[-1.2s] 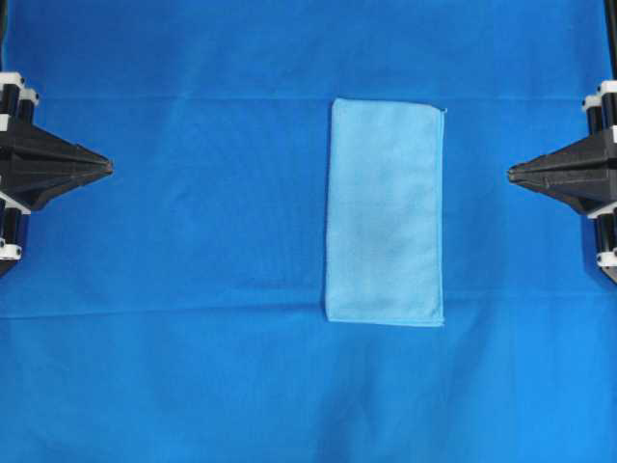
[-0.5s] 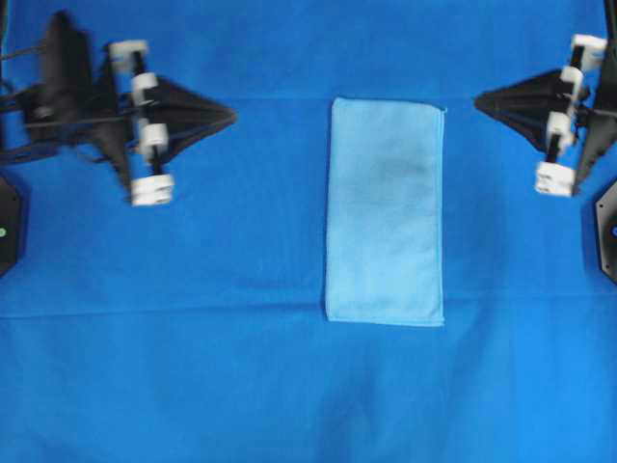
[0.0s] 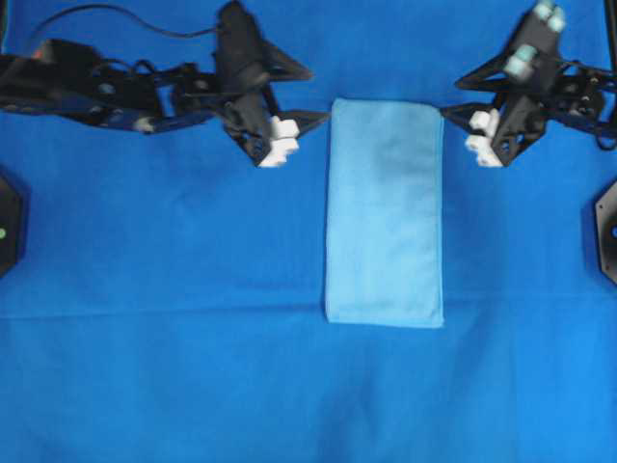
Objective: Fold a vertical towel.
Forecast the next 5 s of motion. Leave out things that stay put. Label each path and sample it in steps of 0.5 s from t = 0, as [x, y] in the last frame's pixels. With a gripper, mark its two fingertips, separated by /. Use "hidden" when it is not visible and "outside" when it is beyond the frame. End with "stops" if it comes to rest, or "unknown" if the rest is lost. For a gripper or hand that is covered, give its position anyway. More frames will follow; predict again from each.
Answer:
light blue towel: [385, 212] [385, 212] [385, 205] [390, 189] [386, 179] [382, 180] [381, 219] [380, 224] [381, 225] [376, 232] [377, 233]
robot's left gripper: [313, 71]/[332, 121] [338, 81]/[357, 123] [349, 104]/[352, 111] [345, 90]/[348, 98] [343, 70]/[346, 78] [341, 82]/[344, 91] [342, 188]/[343, 198] [339, 236]/[339, 246] [347, 245]/[347, 254] [340, 274]/[333, 315] [325, 282]/[314, 328]
robot's right gripper: [435, 120]/[461, 76] [420, 126]/[446, 86] [426, 114]/[435, 99] [420, 92]/[430, 77] [418, 80]/[428, 65] [431, 87]/[440, 70] [439, 192]/[444, 174] [430, 230]/[434, 212] [429, 235]/[433, 216] [434, 295]/[437, 249] [443, 306]/[441, 256]

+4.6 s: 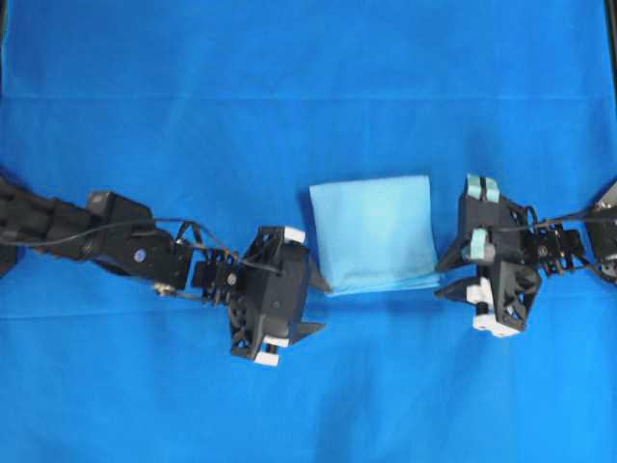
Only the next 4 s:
robot's left gripper: [333, 287]/[324, 329] [316, 271]/[304, 319] [239, 221]/[227, 277] [117, 182]/[105, 241] [78, 177]/[69, 230] [80, 180]/[71, 232] stops
robot's right gripper: [437, 308]/[439, 261] [446, 293]/[443, 241] [495, 240]/[488, 178] [553, 183]/[555, 121] [543, 197]/[545, 140] [541, 191]/[544, 136] stops

